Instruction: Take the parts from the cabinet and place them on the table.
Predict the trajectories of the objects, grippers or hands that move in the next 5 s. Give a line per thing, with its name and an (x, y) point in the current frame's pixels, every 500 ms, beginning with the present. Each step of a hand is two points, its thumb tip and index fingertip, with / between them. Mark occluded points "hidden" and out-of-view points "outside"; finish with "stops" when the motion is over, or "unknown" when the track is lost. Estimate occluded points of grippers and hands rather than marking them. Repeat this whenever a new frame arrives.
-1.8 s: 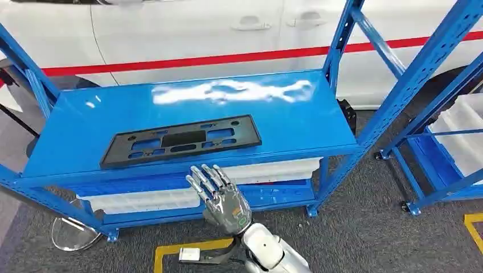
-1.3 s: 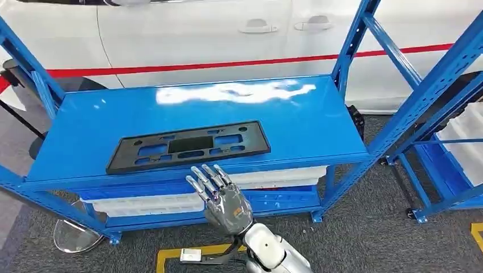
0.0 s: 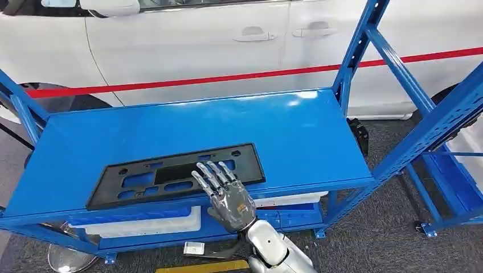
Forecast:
black license plate holder: (177, 176) (178, 184) (181, 184) (186, 181) (192, 173) (167, 159) (232, 106) (340, 97) (355, 127) (350, 144) (343, 149)
right robot hand: (209, 210)/(192, 173) (208, 202)/(192, 168) (206, 191)/(191, 161) (205, 189)/(192, 162) (211, 186)/(203, 172) (206, 186)/(199, 164) (236, 166)/(247, 148) (289, 167)/(311, 160) (307, 191)/(329, 188) (307, 207)/(329, 203) (304, 214)/(326, 208)

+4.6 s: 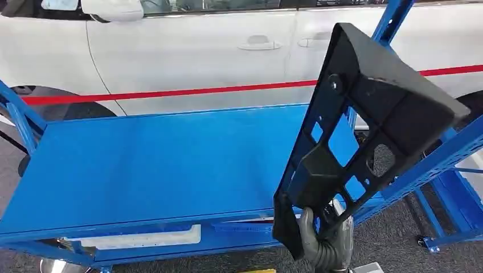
black license plate holder: (349, 146) (341, 149) (343, 149) (349, 155) (349, 155) (348, 155) (347, 155) (348, 160) (349, 164) stops
right robot hand: (307, 210)/(328, 205) (303, 215)/(325, 209) (301, 216)/(325, 210) (306, 222)/(329, 216) (305, 221)/(329, 215) (305, 221)/(329, 215) (305, 222)/(330, 216) (308, 227)/(332, 219) (310, 231)/(334, 223) stops

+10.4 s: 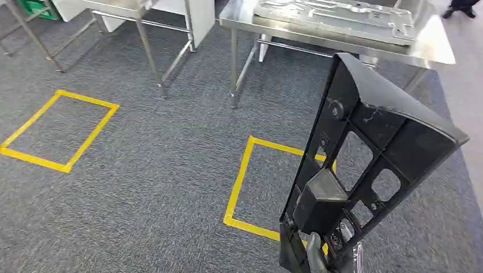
black license plate holder: (351, 168) (350, 166) (344, 165) (338, 165) (331, 167) (328, 159) (326, 149) (301, 144) (269, 140) (247, 136) (240, 133)
right robot hand: (315, 233)/(339, 225) (314, 231)/(338, 223) (312, 231)/(335, 222) (310, 230)/(332, 221) (308, 229)/(329, 219) (314, 216)/(332, 207) (321, 199)/(337, 193) (308, 189)/(317, 177) (288, 180)/(292, 160) (274, 168)/(268, 144) (267, 156)/(254, 135)

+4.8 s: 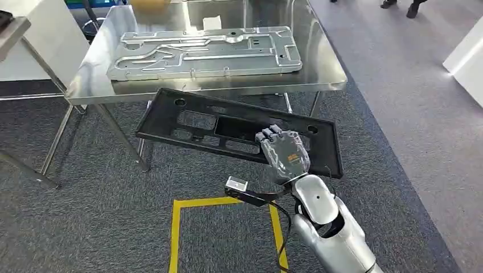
black license plate holder: (241, 133) (240, 133) (238, 143) (241, 138) (244, 132) (251, 133) (257, 135) (263, 136) (272, 139) stops
right robot hand: (269, 157)/(257, 136) (263, 154)/(249, 133) (254, 159)/(239, 143) (259, 158)/(245, 139) (264, 155)/(250, 135) (269, 155)/(257, 135) (275, 154)/(264, 135) (280, 154)/(272, 135) (279, 159)/(273, 130) (270, 163)/(272, 123) (265, 163)/(274, 124)

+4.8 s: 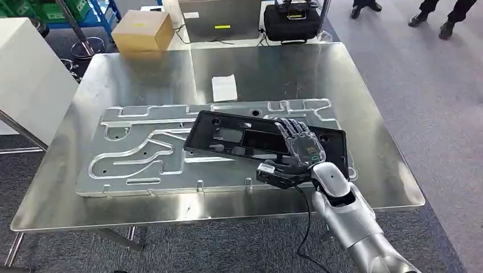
black license plate holder: (267, 143) (275, 142) (261, 126) (265, 108) (260, 91) (257, 75) (251, 58) (252, 45) (243, 31) (258, 26) (295, 28)
right robot hand: (266, 161)/(275, 123) (263, 164)/(272, 127) (266, 166)/(276, 127) (261, 167)/(270, 130) (263, 167)/(272, 130) (260, 176)/(269, 136) (288, 227)/(306, 188) outside outside outside outside

